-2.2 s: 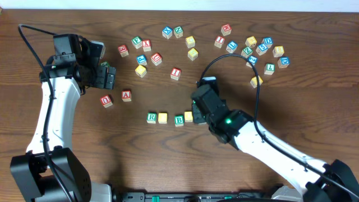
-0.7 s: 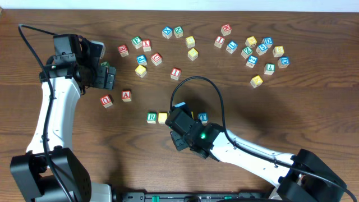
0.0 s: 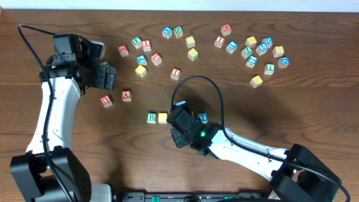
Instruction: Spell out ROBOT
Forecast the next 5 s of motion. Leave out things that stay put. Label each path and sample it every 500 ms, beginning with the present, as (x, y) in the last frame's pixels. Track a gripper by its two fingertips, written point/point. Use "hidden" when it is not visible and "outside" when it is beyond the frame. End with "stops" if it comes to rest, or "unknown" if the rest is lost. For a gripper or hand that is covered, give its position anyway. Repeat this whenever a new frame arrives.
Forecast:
robot's right gripper: (180, 131)/(180, 131) (181, 129)/(181, 129) (181, 130)/(181, 130) (181, 127)/(181, 127) (181, 126)/(181, 126) (180, 130)/(180, 130) (186, 137)/(186, 137) (192, 137)/(192, 137) (198, 134)/(198, 134) (202, 132)/(202, 132) (203, 131)/(203, 131)

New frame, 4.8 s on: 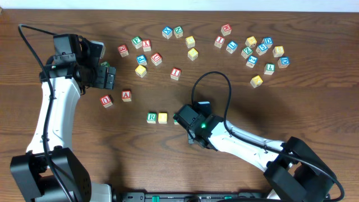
yellow O block: hidden hidden hidden hidden hidden (188, 117) (188, 117) (188, 117) (187, 117) (183, 117) (180, 117)
robot's right gripper: (202, 132)/(202, 132) (202, 127)/(202, 127) (203, 124)/(203, 124) (206, 131)/(206, 131) (212, 129)/(212, 129) (208, 119)/(208, 119) (207, 119)/(207, 119) (204, 118)/(204, 118) (201, 118)/(201, 118) (198, 119)/(198, 119) (195, 119)/(195, 119)

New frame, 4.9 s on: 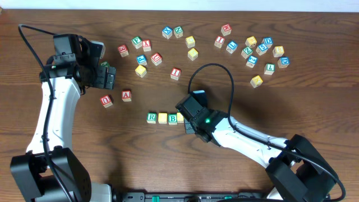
robot's left gripper: (86, 71)/(113, 77) (86, 71)/(113, 77) (86, 71)/(113, 77) (86, 71)/(113, 77) (86, 70)/(113, 76) (87, 69)/(113, 75) (90, 79)/(117, 79) (109, 103)/(131, 103) (121, 104)/(134, 105) (125, 111)/(126, 111) (134, 110)/(135, 110)
robot's right gripper: (196, 119)/(196, 119) (195, 120)/(195, 120) (207, 120)/(207, 120) (228, 103)/(228, 103) (233, 83)/(233, 83) stops

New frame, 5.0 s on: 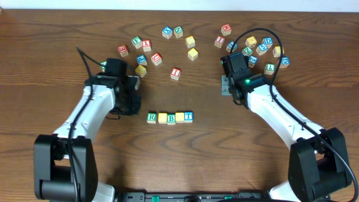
robot's left gripper: (134, 110)/(135, 110) (140, 110)/(141, 110) (138, 118)/(139, 119) (142, 117)/(143, 117) (144, 118)/(145, 118) (146, 118)/(147, 119) (148, 118)/(148, 118) (147, 118)/(148, 118) (134, 126)/(135, 126) (157, 137)/(158, 137) (171, 137)/(172, 137)

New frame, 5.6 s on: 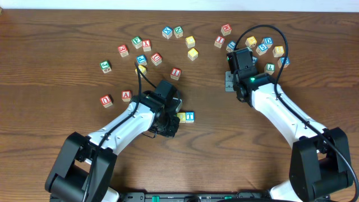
robot's left gripper: (171, 131)/(172, 131) (171, 128)/(172, 129) (170, 127)/(171, 127) (170, 125)/(171, 125) (171, 124)/(172, 124) (171, 124)/(172, 124) (171, 123)/(172, 123) (167, 132)/(168, 133) (159, 130)/(161, 130) (133, 114)/(139, 115) (126, 106)/(132, 106)
robot's right gripper: (238, 78)/(239, 78) (238, 77)/(239, 77) (238, 77)/(239, 77) (238, 77)/(239, 77) (238, 77)/(239, 77) (238, 77)/(239, 77) (238, 77)/(239, 77) (238, 77)/(239, 77) (238, 77)/(239, 77) (236, 81)/(236, 81) (227, 86)/(227, 86)

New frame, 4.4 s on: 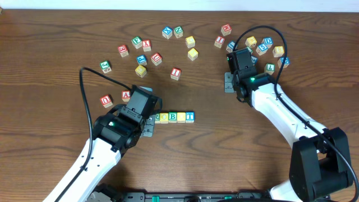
robot's left gripper: (137, 116)/(143, 117) (125, 107)/(132, 107) (125, 106)/(131, 106) (120, 106)/(127, 106) (121, 105)/(127, 105) (124, 111)/(130, 111) (133, 116)/(137, 117) (141, 114)/(145, 115) (142, 115)/(146, 116) (144, 116)/(148, 117) (145, 117)/(149, 118)
robot's right gripper: (237, 79)/(237, 79) (230, 85)/(230, 85) (224, 88)/(224, 88) stops

